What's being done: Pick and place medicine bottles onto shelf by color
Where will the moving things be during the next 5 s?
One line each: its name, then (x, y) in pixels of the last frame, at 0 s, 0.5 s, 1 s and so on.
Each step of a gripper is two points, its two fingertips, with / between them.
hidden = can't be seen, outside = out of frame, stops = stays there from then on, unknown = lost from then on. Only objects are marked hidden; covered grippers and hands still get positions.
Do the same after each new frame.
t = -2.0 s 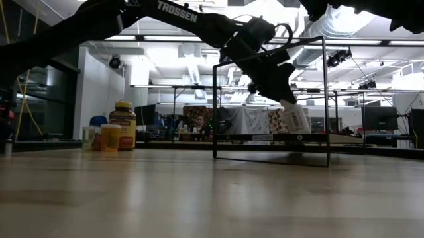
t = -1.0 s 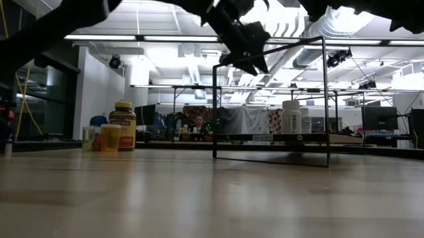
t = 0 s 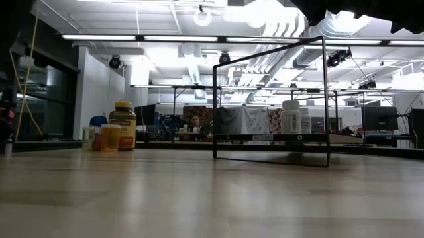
robot's left gripper: outside (179, 13)/(183, 0) (146, 11)/outside (146, 9)/outside (147, 10)/outside (146, 9)/outside (148, 15)/(145, 2) stops
robot's right gripper: outside outside outside outside outside/(279, 2) outside outside outside outside outside outside

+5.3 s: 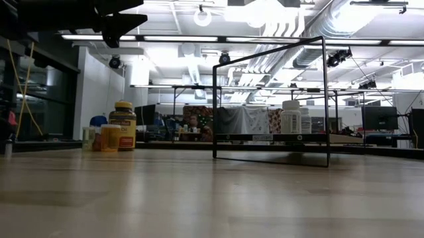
white bottle with red label: hidden hidden (279, 13) (287, 32) (301, 63) (315, 94) (320, 108) (318, 111) stops
robot's right gripper: outside outside outside (293, 37)/(304, 38) (323, 68)/(336, 68) (315, 86)/(330, 86) (315, 86)/(331, 87) (311, 91)/(327, 93) (313, 91)/(328, 92) (313, 91)/(329, 92) (307, 73)/(326, 76)

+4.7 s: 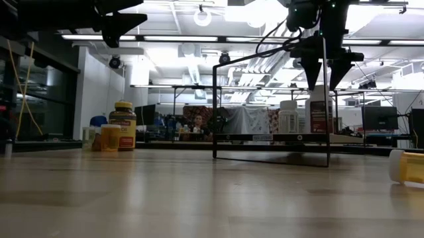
yellow fish oil bottle: (123, 126) (123, 126) (123, 126) (123, 126) (123, 126) (123, 126) (123, 126) (122, 126) (120, 126) (118, 126) (132, 115)
robot's left gripper: (148, 17)/(145, 2) (148, 17)/(145, 3) (148, 16)/(145, 1) (142, 45)/(151, 37) (123, 67)/(136, 68) (127, 76)/(140, 78) (115, 81)/(133, 83) (114, 93)/(133, 94) (111, 102)/(130, 105) (109, 105)/(128, 107) (108, 106)/(123, 108)
robot's right gripper: (311, 91)/(331, 91) (312, 51)/(329, 60) (294, 14)/(298, 43) outside/(285, 3) outside/(281, 20) (274, 1)/(281, 24) stops

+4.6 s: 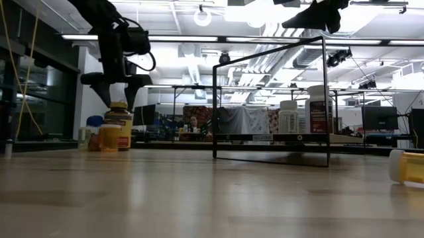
yellow fish oil bottle: (118, 126) (136, 112) (154, 98) (180, 87) (236, 89) (267, 95) (277, 103) (275, 104) stops
robot's left gripper: (108, 106)/(128, 107) (109, 106)/(122, 108) (126, 95)/(138, 94) (171, 59)/(181, 55) (232, 53)/(240, 50) (267, 78)/(274, 75) (267, 78)/(275, 75) (248, 65)/(258, 65) (212, 30)/(222, 22) (174, 36)/(178, 21) (165, 20)/(165, 3)
robot's right gripper: (274, 2)/(282, 24) (274, 2)/(282, 24) (274, 2)/(282, 24) outside/(279, 3) outside outside outside outside outside outside outside

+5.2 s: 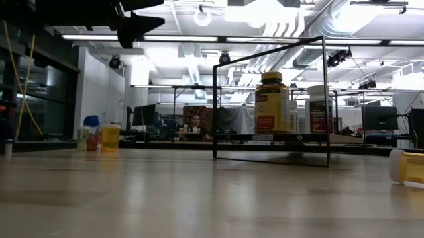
robot's right gripper: outside outside/(416, 12) outside outside outside outside outside outside outside outside outside

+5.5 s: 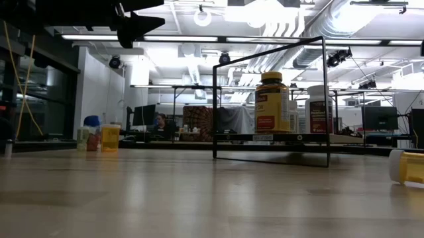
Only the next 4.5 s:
robot's left gripper: (166, 21)/(166, 4) (166, 21)/(166, 4) (166, 21)/(166, 4) (166, 21)/(166, 4) (166, 21)/(166, 4) (166, 21)/(166, 4) (166, 21)/(166, 4) (166, 21)/(166, 4) (166, 19)/(165, 2) outside
robot's right gripper: outside outside outside outside outside outside outside outside outside (380, 42)/(361, 51)

